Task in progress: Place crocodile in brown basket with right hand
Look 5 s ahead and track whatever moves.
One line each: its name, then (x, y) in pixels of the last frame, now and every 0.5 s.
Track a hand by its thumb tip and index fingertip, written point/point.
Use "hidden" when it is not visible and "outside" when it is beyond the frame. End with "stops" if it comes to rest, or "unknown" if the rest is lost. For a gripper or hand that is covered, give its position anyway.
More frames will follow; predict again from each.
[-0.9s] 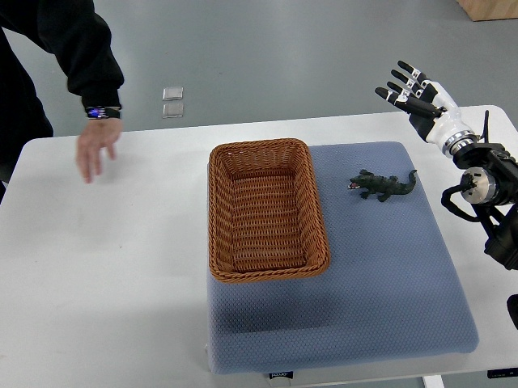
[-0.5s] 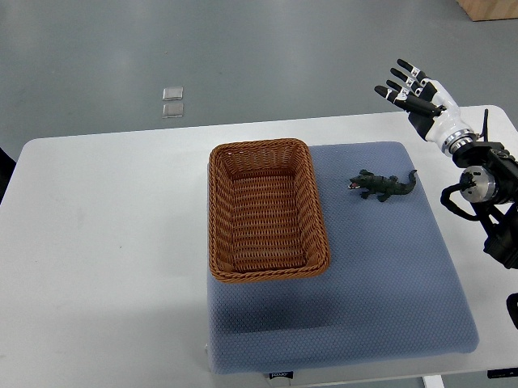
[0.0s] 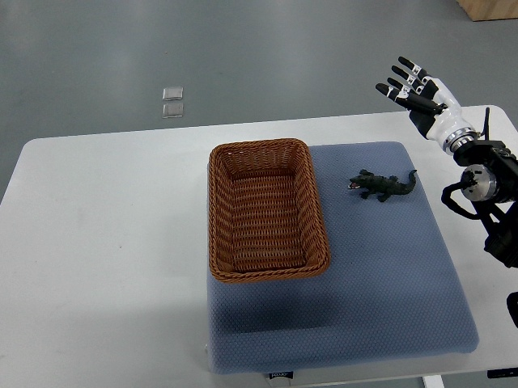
toy crocodile: (383, 185) (383, 185) (383, 185) (383, 185) (383, 185) (383, 185) (383, 185) (383, 185) (380, 181) (379, 176) (375, 153)
right robot hand: (389, 94)/(400, 59) (387, 96)/(397, 61) (386, 96)/(396, 61) (388, 100)/(393, 64) (386, 150)/(369, 108) (389, 189)/(357, 144) (394, 200)/(366, 155) (394, 200)/(370, 159) (394, 193)/(376, 166) (392, 188)/(377, 165) (388, 168)/(377, 141)

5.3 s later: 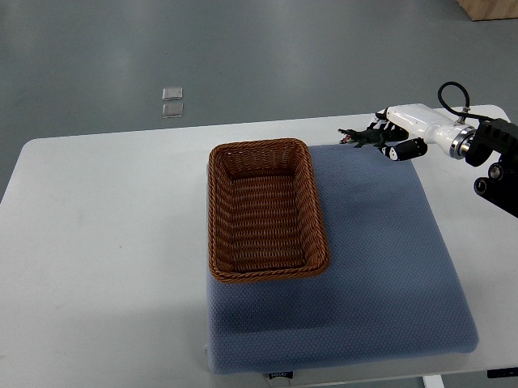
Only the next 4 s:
toy crocodile: (372, 137) (321, 164) (270, 192) (253, 210) (246, 205) stops
right robot hand: (386, 153)/(377, 124) (338, 177)/(322, 152) (290, 201)/(268, 180) (273, 211)/(246, 193) (277, 210)/(243, 170) (298, 159)/(284, 105) (332, 114)/(342, 61) (370, 104)/(388, 69) (381, 103)/(400, 76)

